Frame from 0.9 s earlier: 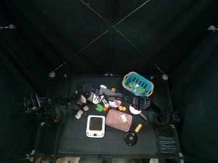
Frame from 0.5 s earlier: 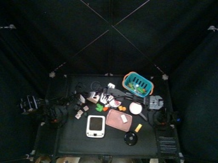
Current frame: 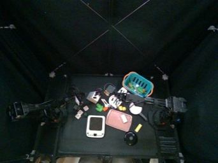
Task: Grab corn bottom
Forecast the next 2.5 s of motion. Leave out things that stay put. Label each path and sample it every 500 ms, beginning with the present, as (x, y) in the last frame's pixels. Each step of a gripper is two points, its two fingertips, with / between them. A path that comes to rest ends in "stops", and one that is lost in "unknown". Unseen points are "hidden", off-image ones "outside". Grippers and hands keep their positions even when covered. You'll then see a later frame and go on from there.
left gripper: (84, 96)/(84, 103) (85, 102)/(84, 109) (86, 107)/(85, 115) (88, 107)/(86, 115) stops
right gripper: (107, 96)/(105, 104) (114, 100)/(113, 108) (122, 103)/(121, 112) (118, 104)/(119, 112) (116, 104)/(119, 112) (116, 105)/(119, 112)

